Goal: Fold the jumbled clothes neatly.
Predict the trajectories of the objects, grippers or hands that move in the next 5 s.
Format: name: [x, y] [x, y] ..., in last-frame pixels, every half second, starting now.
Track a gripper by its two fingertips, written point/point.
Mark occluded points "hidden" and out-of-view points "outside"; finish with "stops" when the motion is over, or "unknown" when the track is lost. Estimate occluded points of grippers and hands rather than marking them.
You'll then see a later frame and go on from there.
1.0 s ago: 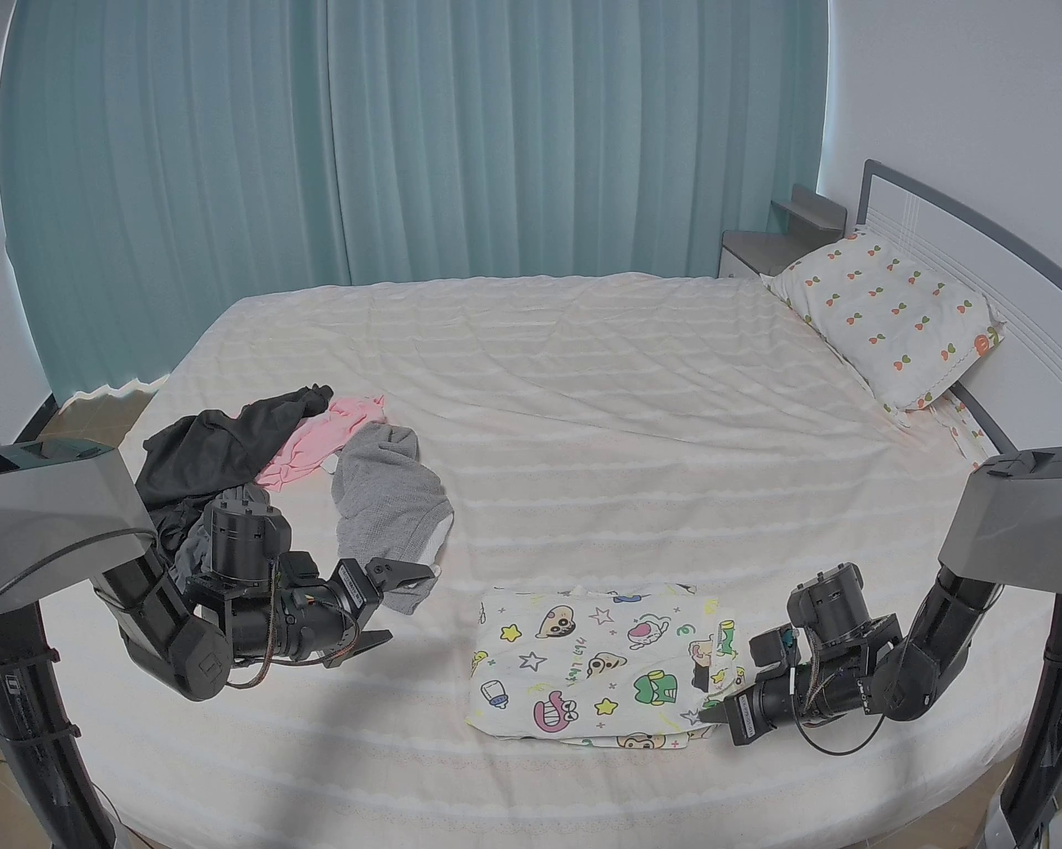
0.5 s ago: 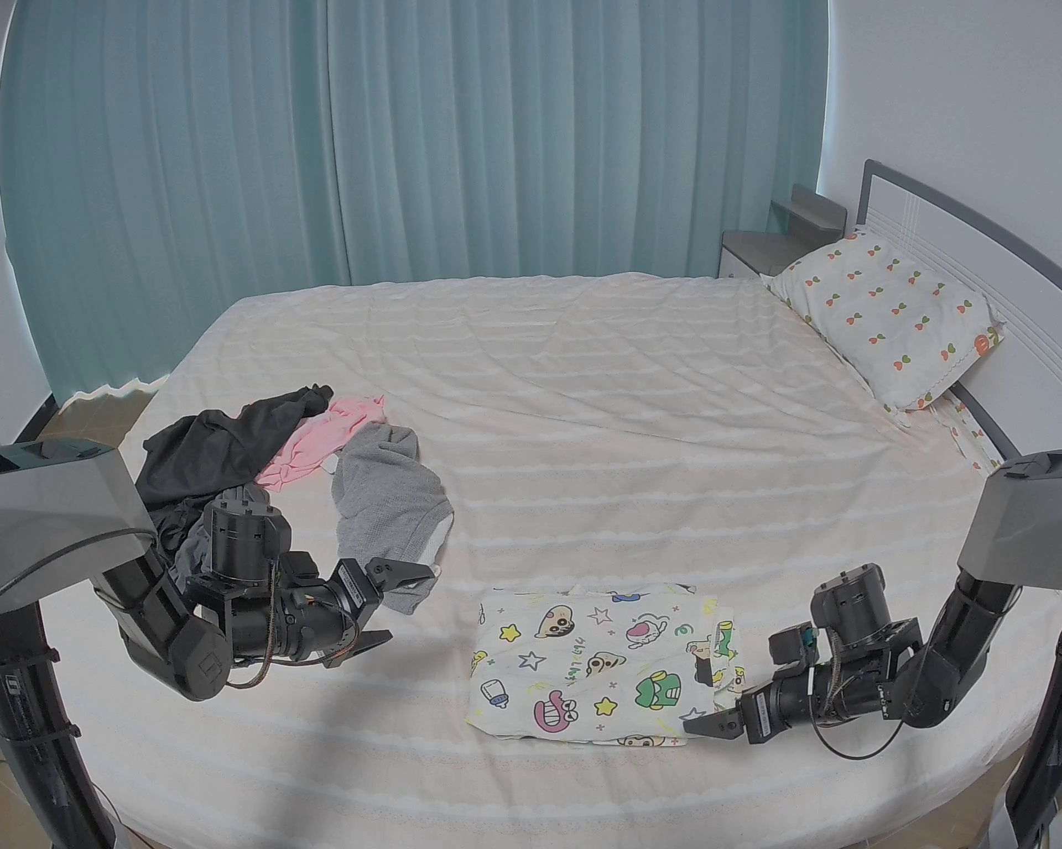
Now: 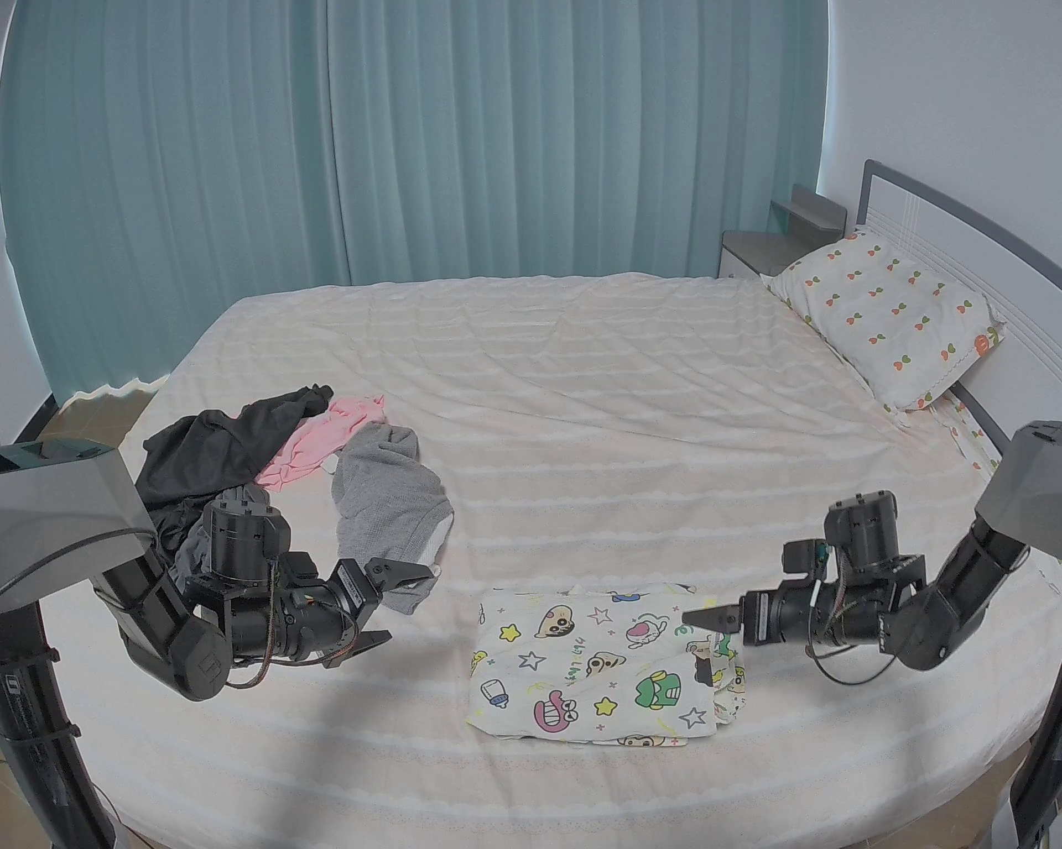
white cartoon-print garment: [602, 667] [602, 667] [602, 667] [603, 665] [605, 663] [606, 662] [606, 662] [606, 662] [606, 662] [606, 662] [548, 664]
robot's left gripper: [389, 633]/[429, 575] [389, 635]/[430, 578] [389, 635]/[429, 578] [389, 635]/[429, 578] [389, 635]/[429, 578] [390, 633]/[430, 577] [420, 634]/[481, 604] [463, 658]/[536, 653] [484, 654]/[557, 648] [515, 662]/[519, 661] [458, 657]/[463, 656]
robot's right gripper: [681, 605]/[739, 604] [659, 605]/[715, 613] [658, 606]/[713, 614] [679, 604]/[681, 604] [697, 563]/[699, 563] [678, 561]/[729, 573] [703, 630]/[758, 636] [708, 647]/[762, 650] [707, 647]/[760, 651] [704, 630]/[753, 644] [709, 619]/[747, 644]

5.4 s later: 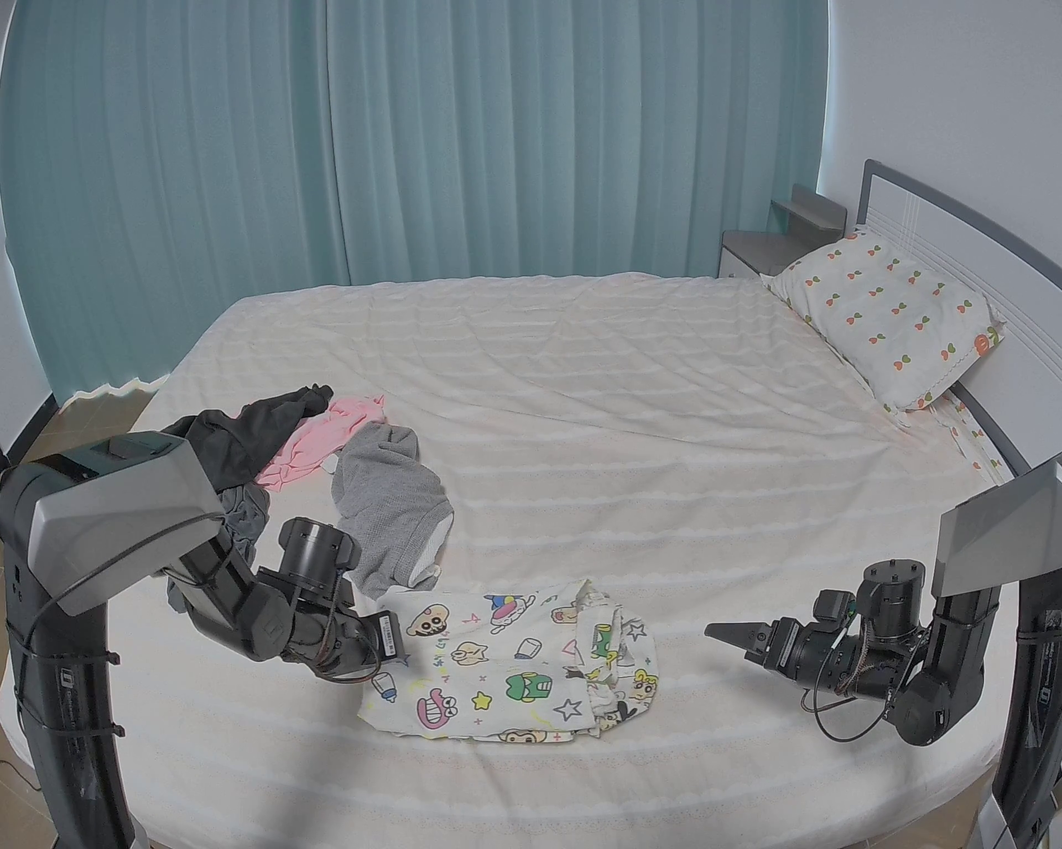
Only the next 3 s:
white cartoon-print garment: [503, 667] [450, 658] [440, 662] stops
robot's left gripper: [385, 653]/[388, 652] [333, 639]/[336, 638] [324, 651]/[329, 649] [296, 657]/[356, 630] [282, 614]/[343, 583] [239, 551]/[312, 516] [77, 531]/[139, 496]
robot's right gripper: [710, 629]/[748, 654] [708, 631]/[747, 656] [708, 631]/[747, 656] [660, 639]/[706, 661] [634, 611]/[683, 631] [750, 551]/[804, 565] [945, 563]/[993, 560]

